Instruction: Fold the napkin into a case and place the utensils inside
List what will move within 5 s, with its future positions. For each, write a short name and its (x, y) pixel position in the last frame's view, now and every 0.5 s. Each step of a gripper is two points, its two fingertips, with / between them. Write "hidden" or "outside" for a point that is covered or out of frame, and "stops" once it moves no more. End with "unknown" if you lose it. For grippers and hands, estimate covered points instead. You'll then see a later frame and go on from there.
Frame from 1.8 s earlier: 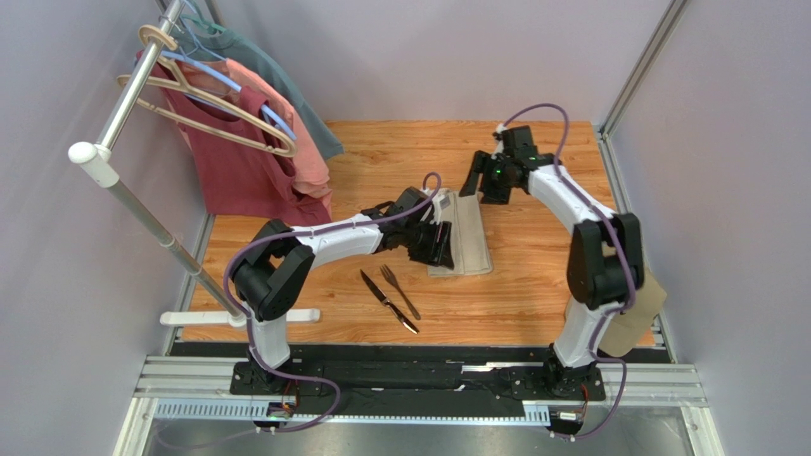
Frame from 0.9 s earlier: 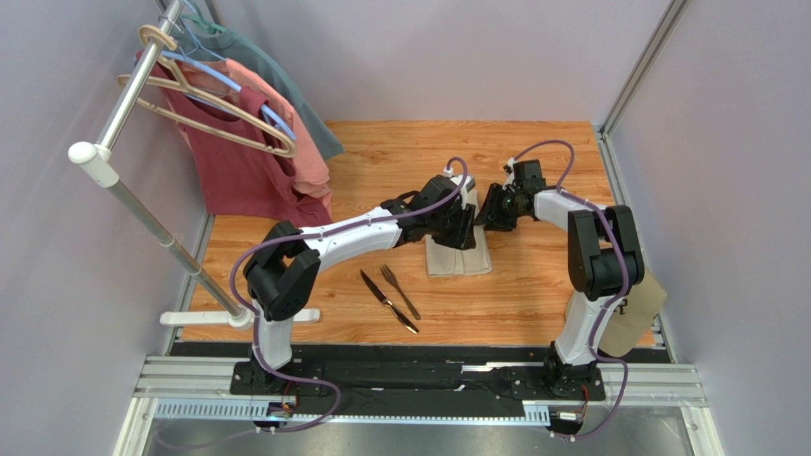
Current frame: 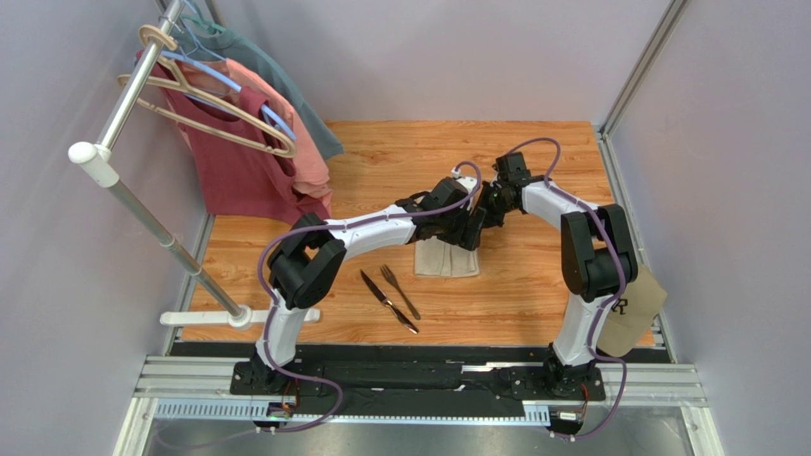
robot's left gripper: (453, 234)/(479, 244) (456, 234)/(475, 240) (463, 234)/(463, 234) (457, 234)/(457, 234) (457, 237)/(457, 237) (455, 236)/(461, 238) (450, 229)/(475, 235) (453, 230)/(471, 235) (461, 232)/(461, 232) (458, 237)/(458, 237) (464, 242)/(464, 242)

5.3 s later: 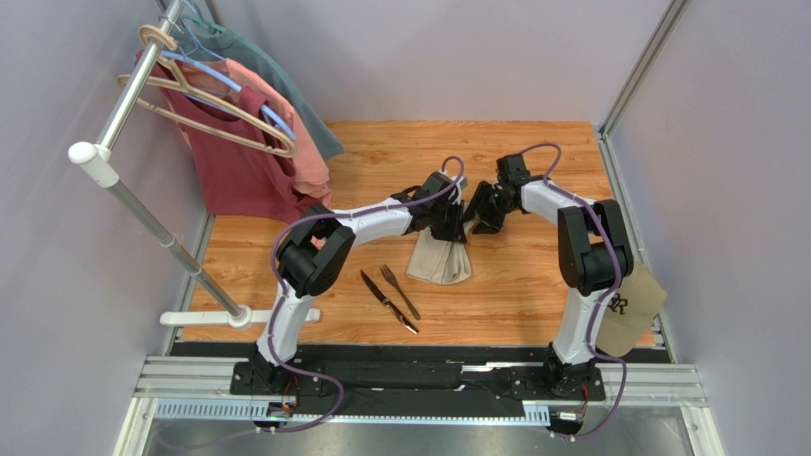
beige cloth napkin: (442, 243) (447, 246) (454, 246) (461, 246) stops
robot's left gripper: (466, 242)/(466, 242) (470, 242)/(470, 242) (472, 237)/(474, 237) (460, 240)/(487, 243) (460, 238)/(489, 246) (464, 235)/(493, 245) (475, 248)/(499, 265) (480, 245)/(488, 249) (485, 245)/(485, 245) stops
robot's right gripper: (460, 223)/(472, 231) (464, 231)/(470, 233) (475, 227)/(475, 227) (484, 228)/(484, 228) (481, 231)/(481, 231) (486, 229)/(486, 229) (483, 235)/(483, 235) (483, 238)/(484, 238) (480, 233)/(486, 236) (477, 212)/(496, 224) (472, 222)/(484, 231)

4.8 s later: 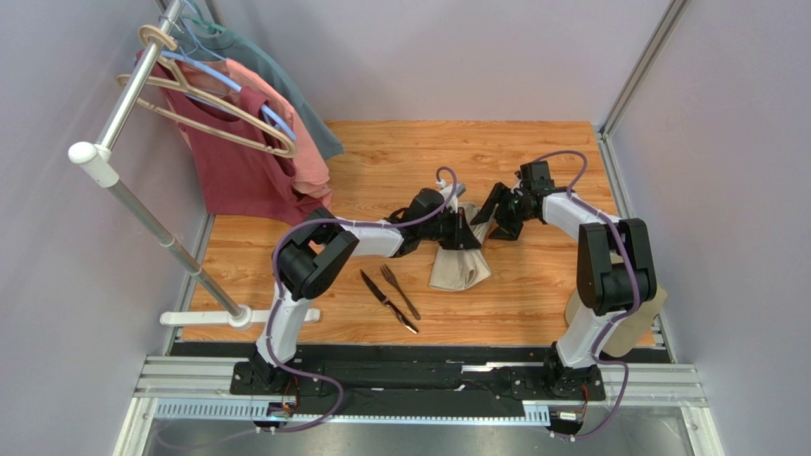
robot's left gripper: (481, 246)/(481, 246) (481, 245)/(481, 245) (478, 250)/(489, 251) (470, 226)/(470, 226) (469, 239)/(469, 239) (469, 238)/(469, 238) (470, 238)/(470, 238) (470, 238)/(470, 238) (458, 238)/(459, 238) (444, 249)/(444, 249) (447, 251)/(447, 251)
robot's right gripper: (472, 223)/(488, 235) (472, 230)/(481, 237) (479, 239)/(479, 239) (485, 244)/(485, 244) (481, 239)/(485, 240) (475, 244)/(488, 248) (470, 243)/(481, 246) (462, 247)/(467, 248) (460, 247)/(463, 249) (456, 245)/(461, 248) (448, 245)/(454, 248)

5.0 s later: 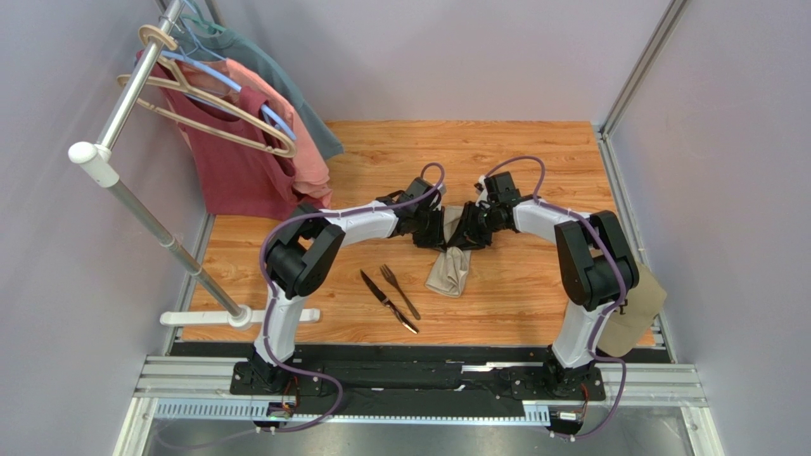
robot's left gripper: (447, 251)/(447, 251) (438, 231)/(441, 231) (442, 203)/(448, 202) (447, 214)/(454, 213) (450, 217)/(458, 219) (451, 225)/(460, 228) (451, 223)/(451, 223) (451, 222)/(451, 222) (449, 222)/(449, 222) (452, 225)/(459, 223) (455, 217)/(455, 217)
robot's right gripper: (448, 245)/(454, 248) (450, 248)/(455, 250) (444, 241)/(450, 242) (442, 243)/(442, 243) (443, 243)/(443, 243) (442, 243)/(442, 243) (451, 248)/(458, 252) (446, 258)/(451, 261) (436, 271)/(439, 273) (440, 273)/(443, 274) (449, 270)/(455, 273)

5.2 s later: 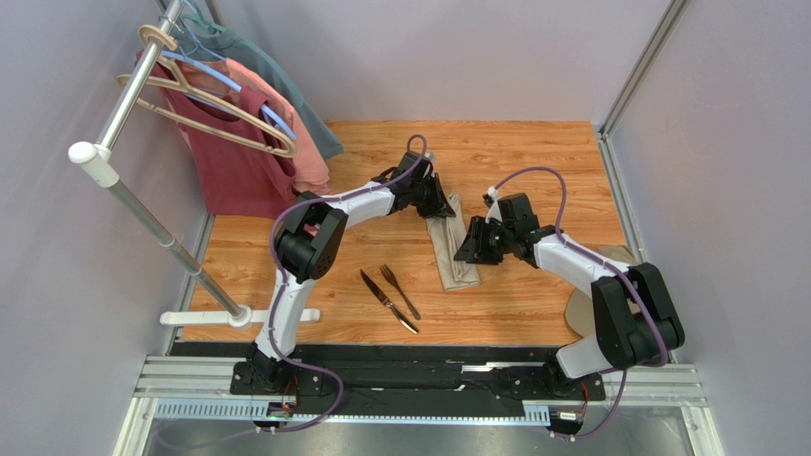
beige cloth napkin: (452, 244) (452, 245) (448, 247) (447, 249) (445, 250) (446, 250) (448, 250) (448, 250) (444, 249) (438, 248) (435, 248)
robot's left gripper: (453, 214)/(453, 214) (454, 215)/(454, 215) (447, 219)/(447, 219) (450, 218)/(450, 218) (447, 223)/(447, 223) (442, 217)/(442, 217) (434, 234)/(434, 234) (434, 230)/(434, 230) (437, 225)/(437, 225) (436, 224)/(437, 224) (433, 232)/(441, 228)
robot's right gripper: (454, 258)/(464, 260) (443, 246)/(443, 246) (438, 242)/(438, 242) (430, 245)/(430, 245) (433, 245)/(433, 245) (433, 245)/(433, 245) (432, 248)/(432, 248) (434, 247)/(442, 247) (440, 255)/(449, 255) (426, 267)/(433, 268) (422, 267)/(428, 268)

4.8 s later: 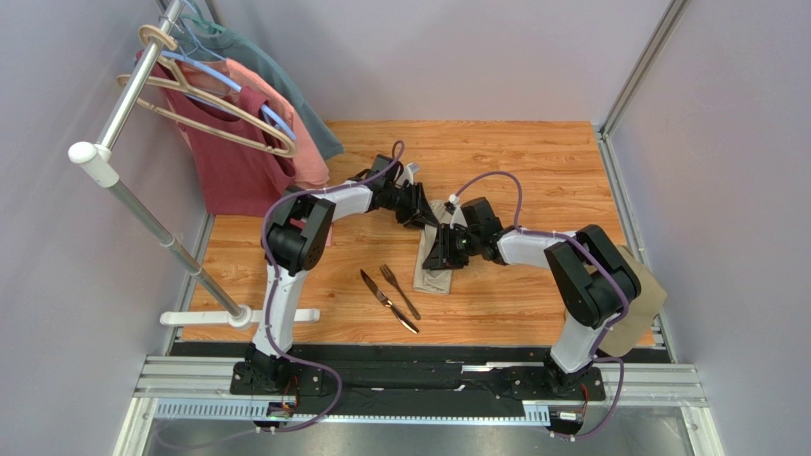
robot's right gripper: (423, 266)/(429, 267) (428, 258)/(437, 260) (439, 211)/(449, 213) (436, 214)/(444, 217) (434, 208)/(438, 210) (423, 209)/(430, 211) (417, 202)/(428, 204) (418, 206)/(429, 209) (418, 210)/(428, 212) (421, 216)/(431, 217) (420, 221)/(431, 220)

